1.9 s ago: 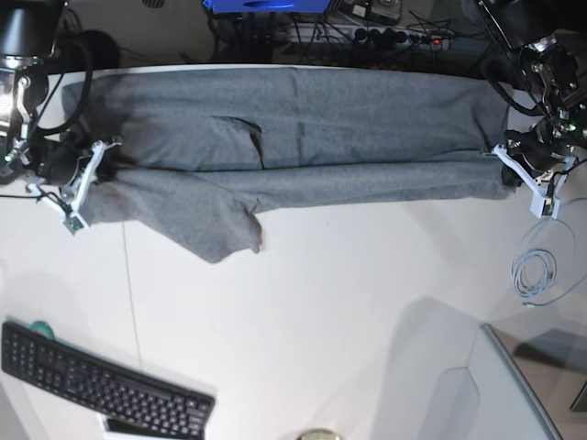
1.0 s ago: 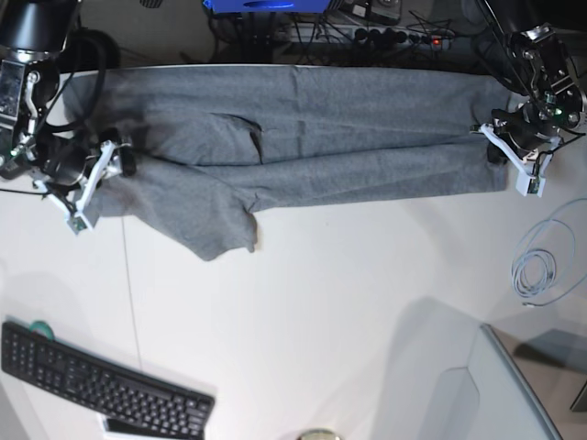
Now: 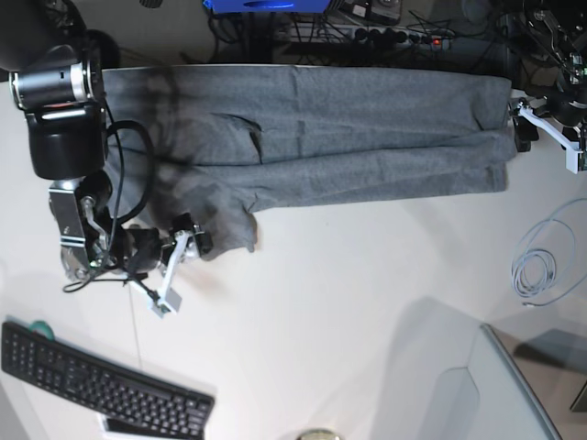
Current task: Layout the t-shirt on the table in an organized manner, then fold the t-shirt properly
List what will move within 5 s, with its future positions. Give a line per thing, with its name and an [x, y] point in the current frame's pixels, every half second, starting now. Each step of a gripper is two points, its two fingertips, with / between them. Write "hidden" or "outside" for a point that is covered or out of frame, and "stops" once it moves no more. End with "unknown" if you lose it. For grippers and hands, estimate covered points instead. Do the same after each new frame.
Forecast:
grey t-shirt: [281, 143] [282, 141] [284, 139] [284, 138] [284, 138] [284, 139] [278, 150] [262, 192] [262, 188] stops
robot's left gripper: [561, 146]/[522, 148] [561, 146]/[522, 148] [562, 149]/[523, 151] [566, 158]/[527, 160] [561, 156]/[523, 158] [469, 163]/[469, 163] [452, 162]/[452, 162] [426, 218]/[426, 218] [448, 224]/[448, 224] [456, 212]/[456, 212] [500, 221]/[500, 221]
robot's right gripper: [207, 252]/[177, 261] [192, 249]/[191, 250] [171, 230]/[170, 230] [195, 137]/[195, 138] [196, 111]/[194, 112] [120, 171]/[119, 172] [120, 196]/[119, 196] [107, 220]/[106, 220] [86, 209]/[85, 209] [88, 226]/[88, 226] [91, 221]/[90, 221]

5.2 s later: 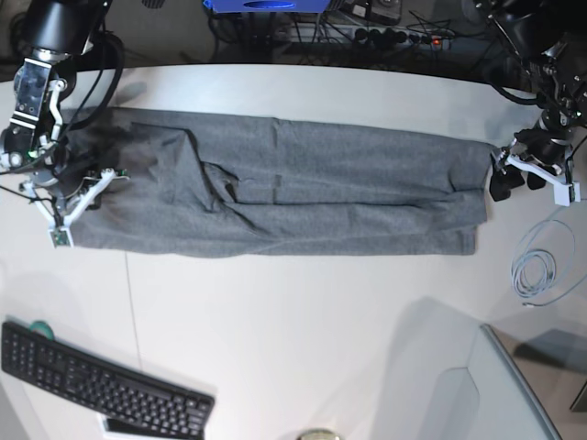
grey t-shirt: [265, 186] [277, 187] [289, 187] [315, 189] [295, 189] [279, 188] [274, 187] stops
robot's left gripper: [526, 192]/[495, 200] [499, 206]/[466, 218] [472, 203]/[470, 204] [528, 233]/[525, 233] [431, 221]/[427, 220] [358, 219]/[354, 218] [343, 211]/[339, 209] [335, 215]/[332, 214] [335, 213]/[310, 204] [342, 243]/[305, 229] [503, 179]/[502, 179]
robot's right gripper: [95, 211]/[94, 211] [95, 206]/[94, 206] [94, 206]/[93, 206] [94, 205]/[93, 205] [92, 207]/[92, 207] [91, 208]/[90, 208] [92, 208]/[92, 208] [91, 210]/[90, 210] [92, 210]/[91, 210] [91, 213]/[90, 213] [109, 219]/[86, 206]

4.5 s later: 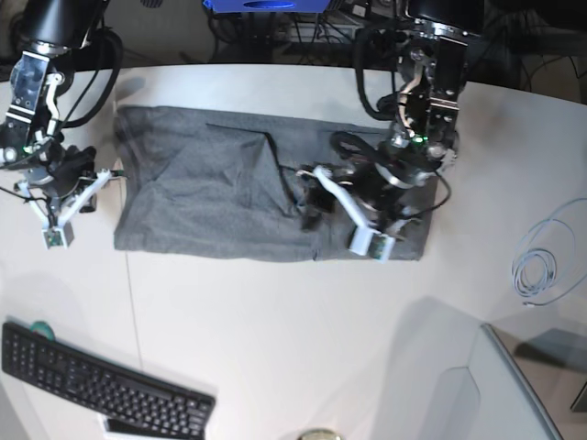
grey t-shirt: [272, 187] [272, 187] [272, 187] [272, 187] [264, 196] [269, 203] [285, 206] [302, 209] stops
robot's left gripper: [342, 243]/[305, 229] [503, 179]/[502, 179] [477, 183]/[476, 183] [441, 199]/[441, 199] [431, 206]/[431, 206] [388, 217]/[387, 216] [369, 220]/[368, 220] stops
robot's right gripper: [91, 213]/[90, 213] [109, 219]/[86, 206] [146, 186]/[122, 178] [172, 199]/[148, 191] [161, 209]/[159, 208] [186, 238]/[183, 238] [262, 247]/[259, 247] [315, 242]/[312, 242] [332, 246]/[329, 246] [324, 240]/[322, 240] [343, 229]/[341, 229]

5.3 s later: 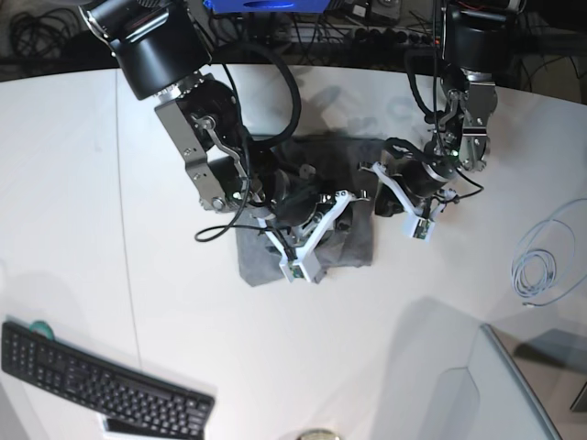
grey t-shirt: [306, 208] [307, 208] [308, 207] [310, 203] [312, 201] [314, 201] [315, 201] [316, 202] [316, 202] [324, 203] [323, 204]
robot's left gripper: [378, 213]/[378, 213] [431, 217]/[430, 217] [489, 198]/[488, 198] [502, 194]/[502, 194] [554, 152]/[553, 152] [553, 153]/[553, 153] [510, 172]/[510, 172] [458, 212]/[429, 215] [383, 202]/[347, 202] [338, 196]/[331, 195] [347, 213]/[343, 209]
robot's right gripper: [344, 229]/[341, 230] [350, 235]/[336, 236] [402, 231]/[358, 243] [457, 213]/[417, 242] [316, 229]/[313, 229] [359, 240]/[359, 240] [363, 282]/[362, 282] [258, 221]/[257, 222] [257, 218]/[257, 218] [185, 222]/[185, 222] [111, 220]/[110, 220]

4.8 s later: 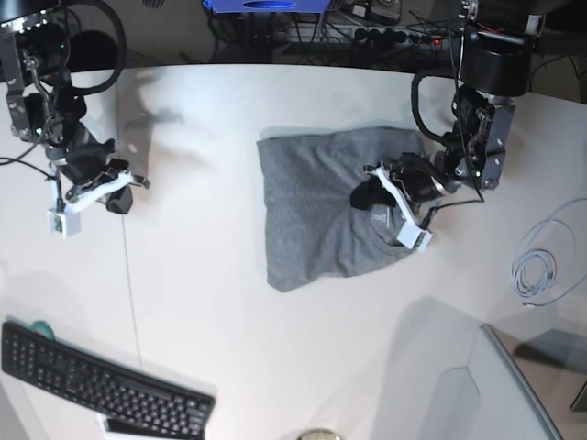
grey t-shirt: [338, 205] [300, 201] [263, 196] [247, 193] [248, 197] [248, 199] [247, 197] [247, 196] [248, 196] [246, 192] [247, 186]
robot's left gripper: [357, 204]/[353, 202] [319, 207]/[318, 201] [257, 214]/[257, 207] [252, 216]/[254, 210] [261, 225]/[263, 218] [243, 244]/[253, 204] [236, 269]/[249, 219] [231, 351]/[221, 305] [261, 201]/[261, 201] [290, 146]/[290, 146] [316, 180]/[316, 179]
robot's right gripper: [124, 218]/[124, 218] [107, 218]/[106, 218] [111, 217]/[111, 217] [113, 219]/[113, 219] [115, 219]/[115, 219] [119, 217]/[119, 217] [120, 218]/[120, 217] [131, 219]/[130, 219] [198, 198]/[198, 198] [187, 173]/[187, 172] [188, 187]/[188, 187]

